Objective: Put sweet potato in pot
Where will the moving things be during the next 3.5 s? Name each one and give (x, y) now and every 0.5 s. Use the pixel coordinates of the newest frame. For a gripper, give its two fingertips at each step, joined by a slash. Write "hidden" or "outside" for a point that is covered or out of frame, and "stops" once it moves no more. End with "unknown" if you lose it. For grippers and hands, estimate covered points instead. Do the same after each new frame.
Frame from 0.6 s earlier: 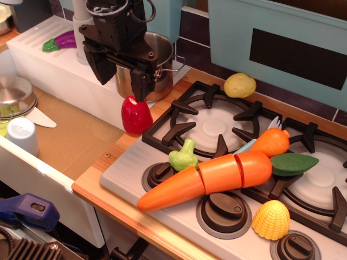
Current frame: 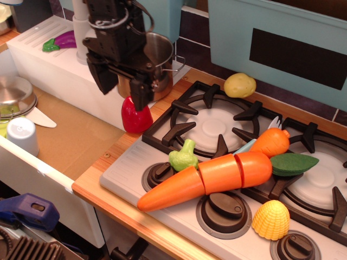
red toy sweet potato: (136, 115) (135, 117) (134, 118) (133, 119) (126, 95) (118, 64) (117, 29) (130, 55)
black robot gripper: (106, 93)/(139, 109) (110, 102)/(142, 115) (113, 112)/(144, 121) (116, 121)/(147, 127) (108, 99)/(138, 106) (99, 67)/(127, 77) (99, 30)/(124, 43) (110, 27)/(134, 42)

